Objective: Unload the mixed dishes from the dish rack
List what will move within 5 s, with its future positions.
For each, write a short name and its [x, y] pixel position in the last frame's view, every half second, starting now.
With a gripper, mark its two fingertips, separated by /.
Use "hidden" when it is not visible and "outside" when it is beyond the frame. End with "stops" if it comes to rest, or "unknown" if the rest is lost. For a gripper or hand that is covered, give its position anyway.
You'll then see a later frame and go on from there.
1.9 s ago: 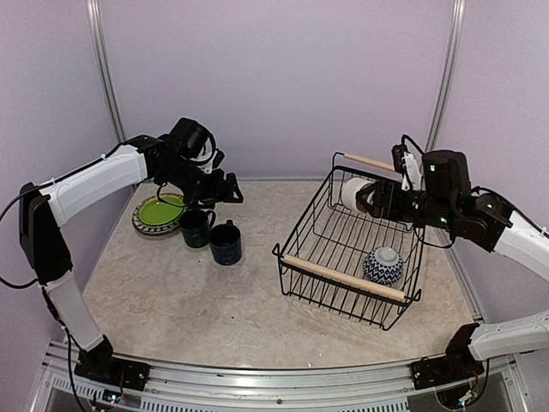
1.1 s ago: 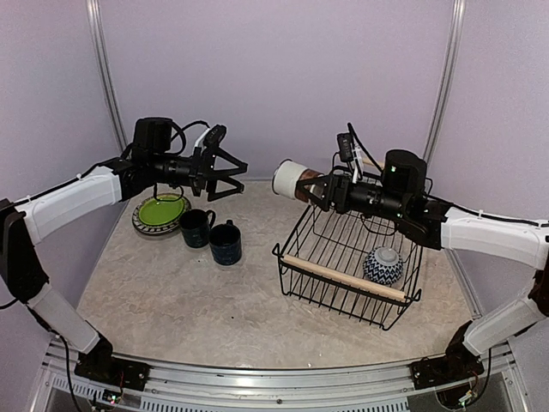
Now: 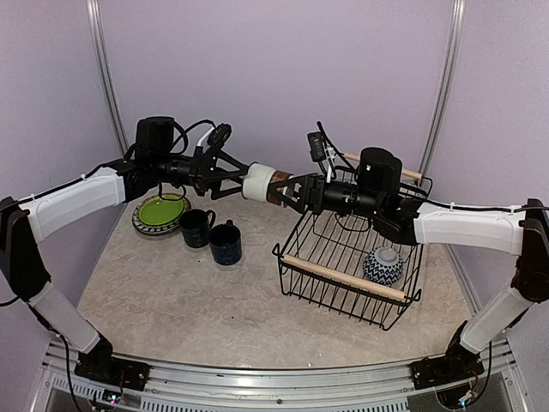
white cup with brown base: [266, 185] [261, 189] [255, 188] [232, 183] [171, 200] [138, 224] [131, 247] [128, 257] stops
robot's left gripper: [248, 186]/[247, 172] [260, 190]/[258, 185] [256, 184]/[255, 183] [240, 177]/[240, 176] [177, 191]/[178, 190] [132, 220]/[133, 219] [127, 241]/[128, 239] [133, 252]/[137, 245] [125, 237]/[137, 218] [170, 191]/[188, 170] [216, 192]/[232, 176]
robot's right gripper: [269, 188]/[279, 185] [267, 190]/[275, 188] [265, 190]/[274, 188] [276, 182]/[296, 181] [279, 186]/[301, 184] [280, 187]/[302, 185] [282, 187]/[305, 185] [284, 188]/[308, 186] [284, 188]/[308, 185] [286, 199]/[315, 196] [348, 223]/[381, 211]

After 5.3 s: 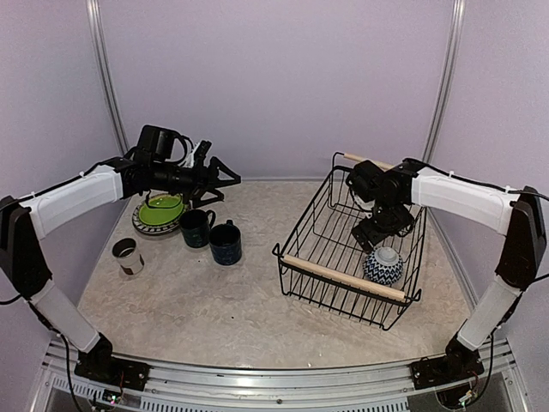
blue zigzag bowl with red interior: [383, 266] [383, 266] [383, 267] [381, 273] [378, 280] [379, 281] [379, 281] [379, 281] [379, 281] [378, 278] [374, 274]
robot's left gripper: [224, 196]/[239, 180] [228, 198]/[243, 182] [229, 202]/[245, 184] [231, 203]/[247, 185] [231, 205]/[248, 186] [233, 208]/[249, 189] stops
robot's right gripper: [365, 246]/[394, 227] [363, 267]/[387, 244] [366, 272]/[389, 248] [357, 269]/[378, 254] [353, 254]/[382, 244] [368, 274]/[392, 266] [368, 273]/[390, 266] [372, 276]/[395, 268] [371, 275]/[392, 269] [373, 272]/[388, 267] [372, 267]/[386, 263]

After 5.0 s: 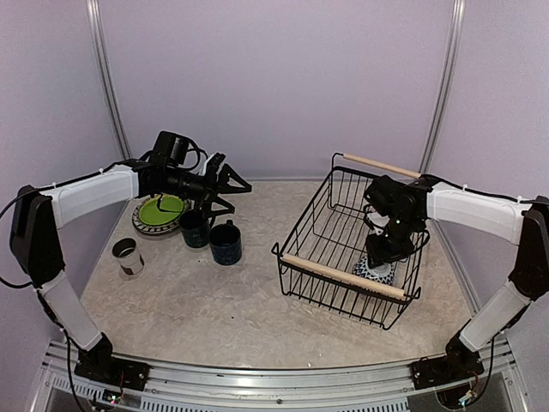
blue zigzag bowl with red interior: [373, 274] [363, 266] [359, 254] [356, 238] [357, 217] [354, 217] [348, 220] [341, 226] [351, 264] [356, 284] [355, 286]
robot's left gripper: [234, 209]/[250, 190] [234, 209]/[250, 190] [230, 202]/[248, 185] [253, 180]/[271, 159] [303, 185]/[320, 165] [323, 209]/[338, 184] [346, 222]/[356, 193] [352, 207]/[353, 202] [335, 216]/[339, 208] [305, 199]/[323, 186] [274, 177]/[294, 163]
robot's right gripper: [371, 265]/[386, 261] [362, 257]/[377, 256] [358, 247]/[372, 247] [364, 228]/[379, 229] [366, 209]/[379, 211] [363, 208]/[376, 210] [359, 209]/[371, 211] [356, 199]/[367, 202] [362, 206]/[385, 208] [350, 257]/[378, 248] [345, 283]/[373, 272]

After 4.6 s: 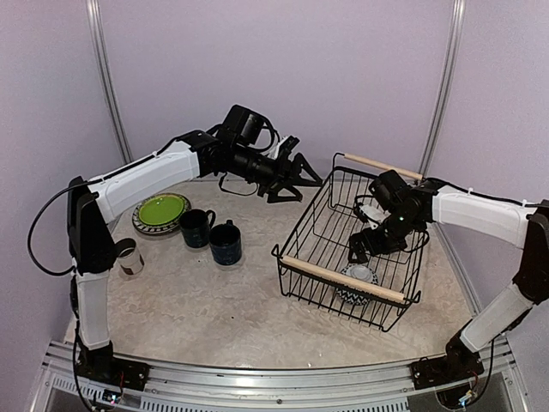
blue zigzag bowl with red interior: [356, 284] [354, 286] [349, 284] [348, 282] [347, 281] [347, 280] stops
robot's left gripper: [302, 197]/[320, 184] [271, 176]/[291, 162] [258, 197]/[280, 184] [256, 201]/[277, 187] [263, 207]/[283, 191] [264, 208]/[286, 191] [268, 208]/[289, 191] stops
robot's right gripper: [350, 260]/[378, 251] [344, 284]/[372, 273] [334, 266]/[354, 260] [327, 265]/[353, 257] [340, 275]/[365, 265] [343, 275]/[359, 268] [342, 276]/[361, 267] [340, 275]/[362, 265] [341, 271]/[357, 264] stops

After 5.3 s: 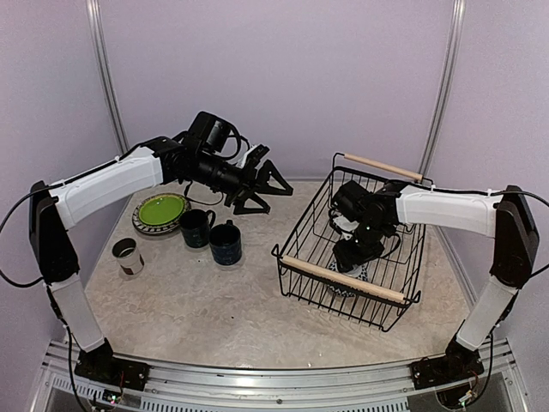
blue zigzag bowl with red interior: [347, 276] [347, 276] [348, 272] [352, 248] [354, 225] [349, 212] [350, 208] [353, 209] [337, 192] [275, 188] [189, 247]
robot's left gripper: [270, 210]/[291, 193] [271, 212]/[292, 195] [272, 208]/[294, 190] [295, 195]/[316, 176] [312, 208]/[332, 187] [332, 212]/[344, 187] [348, 197]/[350, 184] [349, 197]/[349, 196] [335, 193]/[335, 193] [285, 170]/[285, 170] [197, 253]/[198, 253]
robot's right gripper: [339, 270]/[357, 262] [342, 269]/[355, 263] [345, 265]/[359, 261] [355, 240]/[369, 239] [362, 217]/[375, 218] [358, 205]/[370, 207] [354, 196]/[365, 199] [359, 192]/[360, 193] [374, 193]/[398, 197] [367, 205]/[395, 204] [361, 197]/[395, 194]

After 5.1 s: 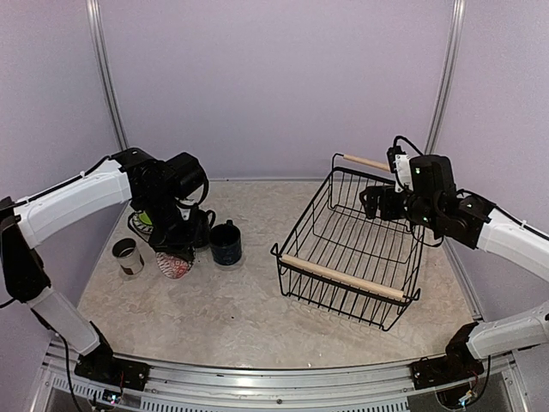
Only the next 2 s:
blue zigzag bowl with red interior: [175, 260] [173, 275] [180, 268] stops
robot's left gripper: [191, 259]/[192, 259] [187, 283]/[188, 283] [177, 279]/[195, 284] [170, 232]/[201, 232] [136, 132]/[160, 121]
robot's right gripper: [361, 196]/[395, 193] [377, 185]/[410, 185] [381, 186]/[415, 186] [404, 164]/[439, 167] [436, 149]/[468, 153]

